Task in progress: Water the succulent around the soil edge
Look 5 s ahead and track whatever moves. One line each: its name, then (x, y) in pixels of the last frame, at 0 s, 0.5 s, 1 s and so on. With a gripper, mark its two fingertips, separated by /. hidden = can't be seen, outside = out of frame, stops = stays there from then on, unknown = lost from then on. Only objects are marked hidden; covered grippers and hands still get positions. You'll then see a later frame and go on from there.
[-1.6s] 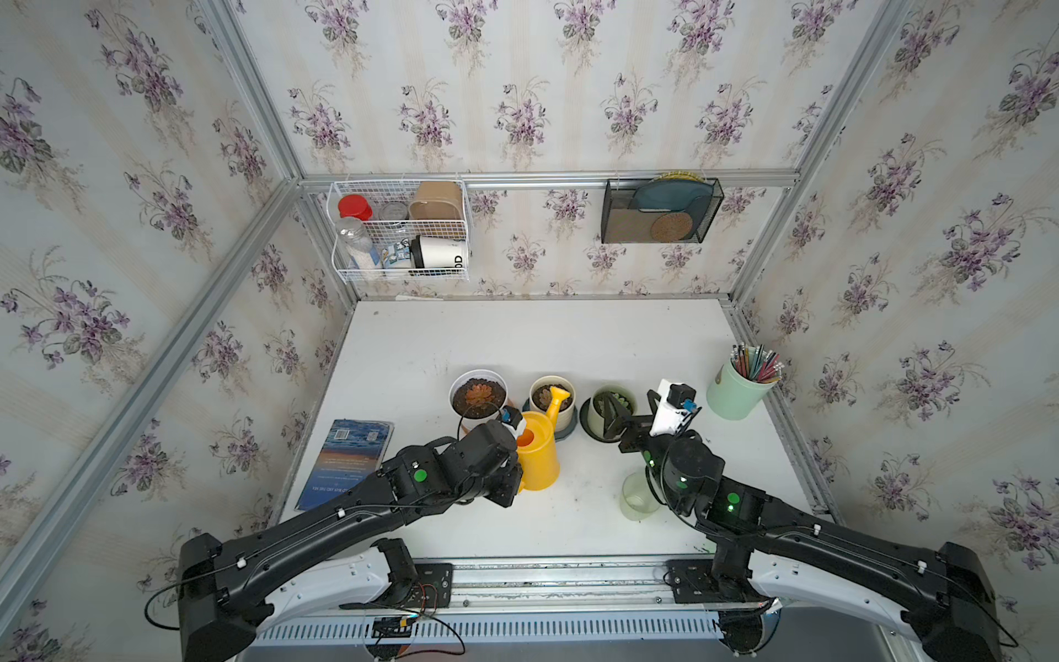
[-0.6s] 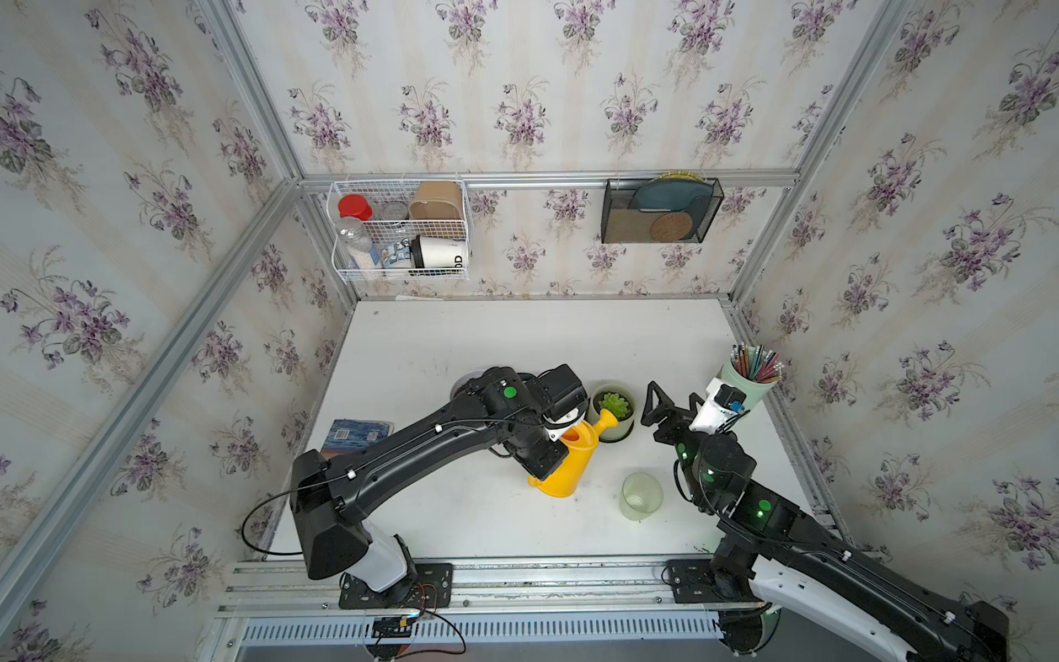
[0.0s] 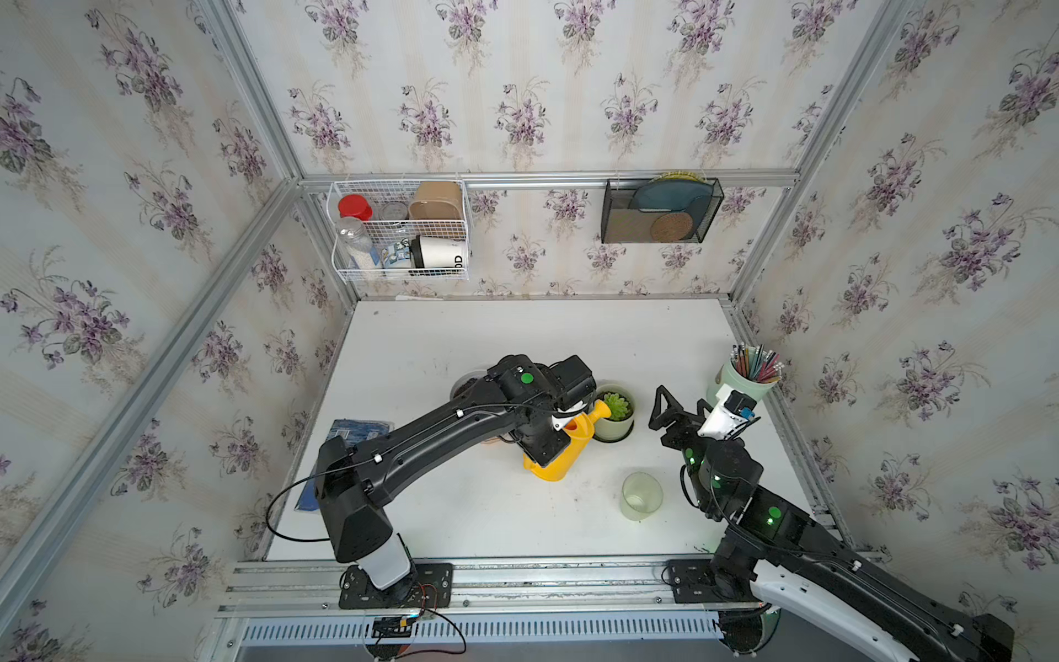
yellow watering can: (561, 444) (560, 444) (559, 444) (561, 443) (565, 445) (574, 449) (575, 448) (550, 449) (523, 452) (503, 451) (515, 442)
robot's left gripper: (538, 447)/(544, 453) (538, 446)/(544, 452) (538, 445)/(544, 452) (540, 446)/(545, 453) (542, 449)/(548, 455) (553, 449)/(559, 456) (551, 450)/(557, 457) (528, 451)/(534, 458) (495, 463)/(503, 469) (484, 457)/(492, 462) (499, 445)/(507, 450)

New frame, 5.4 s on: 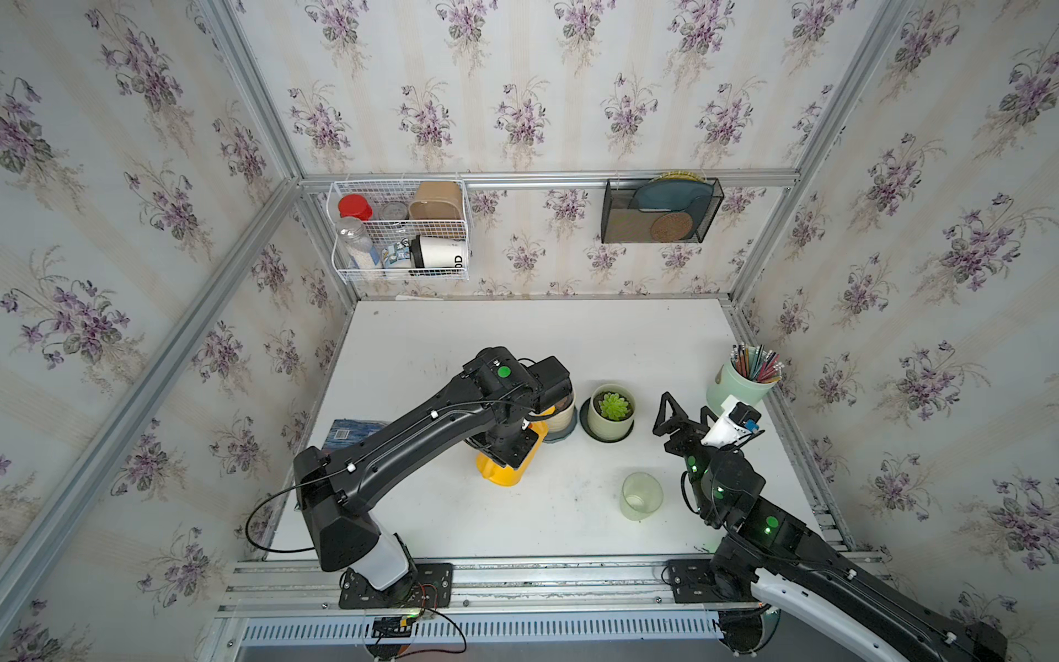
yellow watering can: (511, 447) (517, 448) (523, 448) (515, 449) (499, 446) (480, 451) (460, 459) (440, 467) (451, 464) (462, 462) (450, 454)
robot's left gripper: (495, 452)/(502, 457) (493, 451)/(501, 456) (506, 453)/(514, 459) (498, 455)/(506, 460) (484, 451)/(492, 456) (451, 467)/(460, 470) (438, 479)/(447, 482) (424, 482)/(434, 484) (436, 483)/(445, 486) (444, 475)/(452, 479) (431, 470)/(441, 473)

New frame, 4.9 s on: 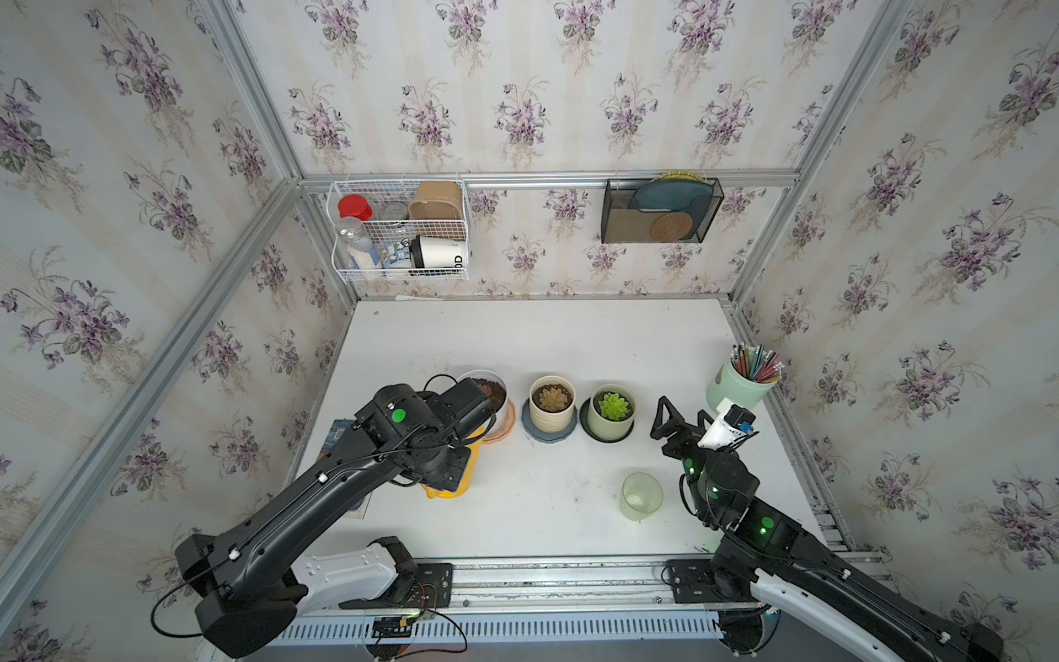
yellow watering can: (452, 455) (442, 451) (447, 458) (446, 459) (451, 461) (463, 460) (458, 458) (501, 457) (515, 452) (526, 449) (544, 440)
robot's left gripper: (435, 470)/(444, 473) (424, 467)/(434, 470) (430, 473)/(440, 476) (429, 473)/(439, 475) (430, 476)/(439, 478) (444, 473)/(453, 476) (441, 473)/(450, 476) (479, 468)/(487, 473) (493, 459)/(501, 464) (503, 456)/(511, 461) (518, 449)/(525, 455)

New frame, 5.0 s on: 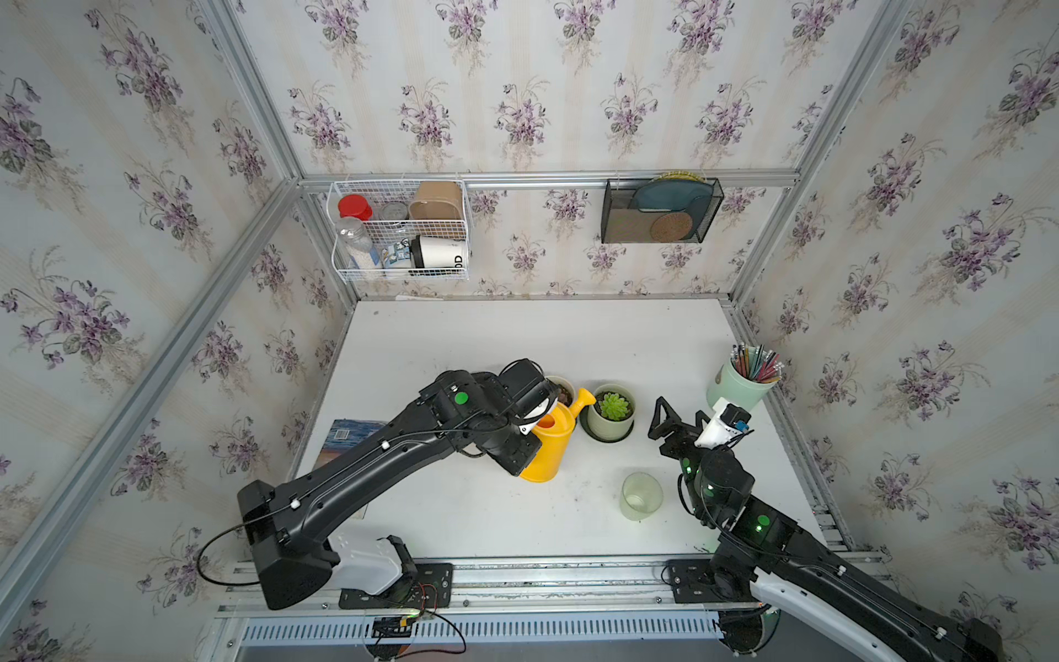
yellow watering can: (544, 440) (559, 435) (561, 439) (562, 443) (572, 446) (568, 450) (556, 459) stops
robot's left gripper: (518, 449)/(525, 455) (533, 445)/(539, 451) (538, 444)/(544, 450) (538, 444)/(545, 450) (552, 447)/(559, 454) (540, 456)/(546, 463) (531, 475)/(537, 481) (522, 466)/(541, 481) (466, 400)/(499, 410) (395, 385)/(428, 383) (388, 384)/(419, 381)
robot's right gripper: (660, 399)/(697, 412) (658, 400)/(695, 413) (660, 399)/(697, 413) (664, 398)/(700, 412) (664, 398)/(700, 412) (661, 402)/(697, 415) (658, 400)/(694, 410) (658, 383)/(696, 394) (660, 380)/(701, 395) (670, 366)/(715, 380) (679, 361)/(725, 377)

